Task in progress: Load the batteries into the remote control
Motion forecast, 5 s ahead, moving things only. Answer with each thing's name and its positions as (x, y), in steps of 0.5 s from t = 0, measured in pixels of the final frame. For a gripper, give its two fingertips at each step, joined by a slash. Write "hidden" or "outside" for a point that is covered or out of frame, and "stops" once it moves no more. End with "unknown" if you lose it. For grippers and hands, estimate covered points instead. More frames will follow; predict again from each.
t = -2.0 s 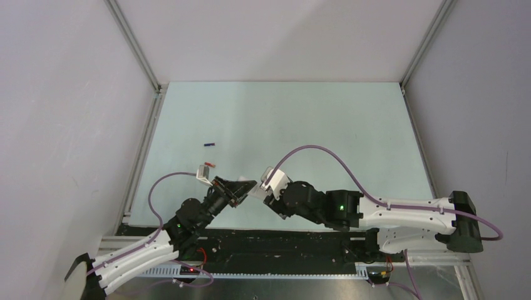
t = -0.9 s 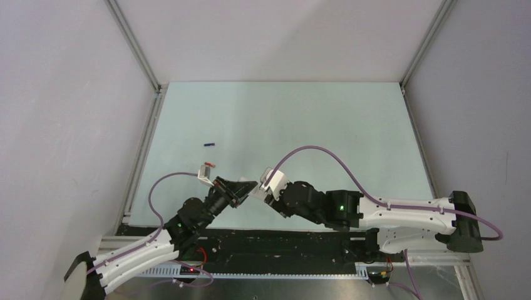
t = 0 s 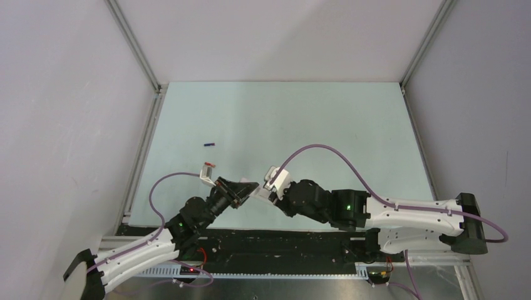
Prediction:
white remote control: (260, 191) (260, 195) (259, 196) (259, 198) (259, 198) (259, 198) (259, 198) (258, 198) (257, 197) (247, 190) (232, 179)
white battery cover: (269, 196) hidden (329, 136) (329, 136) hidden hidden hidden hidden hidden hidden (296, 190)
robot's left gripper: (257, 184)/(257, 183) (256, 187)/(257, 185) (255, 189)/(256, 187) (254, 190)/(256, 188) (254, 190)/(256, 189) (254, 190)/(256, 189) (254, 190)/(255, 189) (254, 190)/(255, 189) (254, 190)/(255, 189) (242, 183)/(243, 182) (228, 171)/(229, 170)
robot's right gripper: (272, 199)/(276, 193) (294, 179)/(297, 176) (304, 177)/(308, 176) (322, 155)/(335, 157) (321, 130)/(337, 137) (321, 133)/(336, 138) (327, 134)/(335, 137) (325, 135)/(331, 137) (298, 160)/(303, 160) (291, 190)/(300, 188) (284, 179)/(302, 175)

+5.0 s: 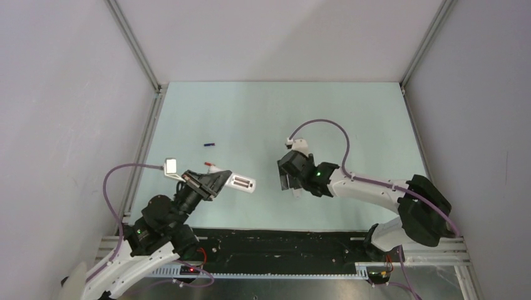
white remote control: (232, 179) (231, 181) (231, 182) (231, 183) (231, 184) (231, 184) (232, 185) (233, 186) (240, 192) (248, 200) (253, 203)
red battery: (210, 164) (210, 164) (210, 164) hidden hidden hidden hidden (254, 140) (280, 164) (298, 189) (297, 202)
robot's left gripper: (228, 171)/(230, 170) (227, 172)/(229, 172) (228, 173)/(229, 174) (228, 174)/(230, 175) (228, 174)/(229, 175) (228, 175)/(230, 176) (229, 175)/(231, 176) (229, 176)/(231, 177) (237, 183)/(239, 183) (248, 193)/(250, 193) (252, 193)/(253, 195)
robot's right gripper: (284, 181)/(302, 177) (234, 158)/(248, 148) (209, 161)/(219, 148) (206, 172)/(213, 161) (208, 170)/(215, 160) (210, 167)/(214, 160) (210, 166)/(212, 164) (236, 156)/(236, 156) (282, 158)/(282, 158) (299, 195)/(299, 195) (300, 201)/(300, 201)

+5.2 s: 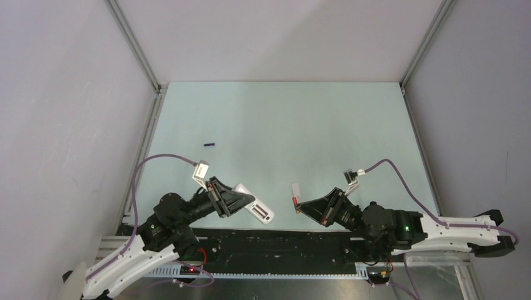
white remote control: (254, 204) (255, 207) (257, 209) (269, 205) stops
red battery: (296, 205) (289, 211) (284, 212) (294, 202) (289, 210) (277, 204) (275, 204) stops
robot's left gripper: (253, 194)/(254, 196) (255, 199)/(255, 201) (256, 197)/(257, 199) (269, 194)/(270, 194) (269, 190)/(269, 190) stops
robot's right gripper: (296, 206)/(296, 206) (291, 210)/(291, 210) (285, 214)/(285, 214) (296, 204)/(296, 204) (291, 209)/(291, 209) (281, 204)/(281, 204) (277, 205)/(277, 205) (277, 205)/(277, 205) (278, 206)/(278, 206) (276, 206)/(276, 206) (274, 208)/(275, 205)

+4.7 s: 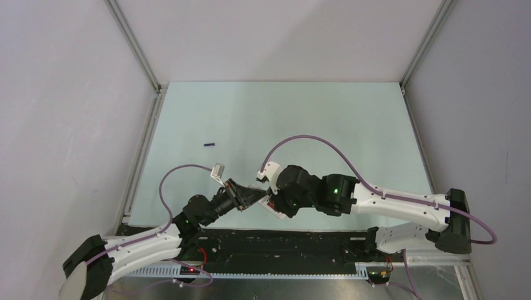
robot's right gripper: (276, 206)/(276, 206) (272, 208)/(274, 204) (270, 208)/(274, 202) (272, 196)/(276, 191) (286, 195)/(286, 195) (286, 204)/(286, 204) (282, 205)/(282, 205) (280, 202)/(280, 202) stops

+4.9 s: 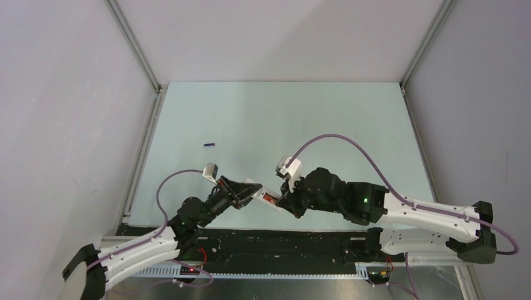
white remote control: (265, 195) (265, 197) (266, 199) (267, 199) (267, 199) (253, 191) (238, 180) stops
red battery: (270, 199) (272, 201) (273, 204) (273, 204) (273, 203) (260, 197) (246, 186) stops
robot's left gripper: (262, 186)/(261, 184) (262, 186)/(261, 184) (263, 189)/(263, 187) (264, 192)/(264, 190) (263, 189)/(263, 188) (252, 181)/(252, 181) (234, 168)/(235, 169) stops
robot's right gripper: (276, 202)/(276, 202) (277, 202)/(277, 202) (276, 202)/(276, 202) (271, 201)/(271, 201) (270, 189)/(274, 183) (269, 158)/(279, 153) (227, 143)/(238, 132) (217, 150)/(225, 134) (209, 140)/(221, 129) (206, 138)/(221, 135) (206, 135)/(221, 137)

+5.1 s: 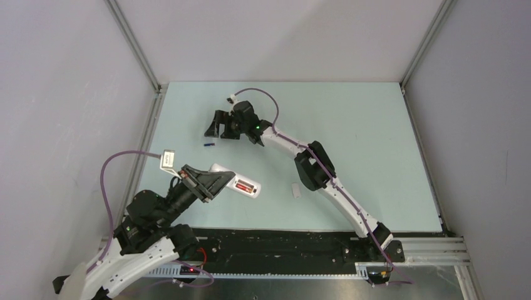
white remote control: (236, 181) (234, 181) (231, 182) (230, 183) (230, 184) (231, 184) (229, 187) (226, 190) stops
red battery: (244, 187) (242, 187) (240, 189) (238, 190) (239, 190) (240, 191) (238, 194) (235, 197) stops
robot's left gripper: (232, 171)/(234, 171) (231, 171)/(233, 171) (226, 172)/(227, 173) (226, 172)/(227, 173) (227, 173)/(227, 174) (228, 174)/(228, 174) (227, 177)/(227, 177) (222, 180)/(222, 180) stops
robot's right gripper: (205, 135)/(220, 136) (205, 135)/(218, 138) (202, 135)/(214, 138) (200, 139)/(212, 142) (200, 145)/(211, 146) (201, 151)/(211, 149) (201, 153)/(211, 150) (205, 154)/(211, 152) stops

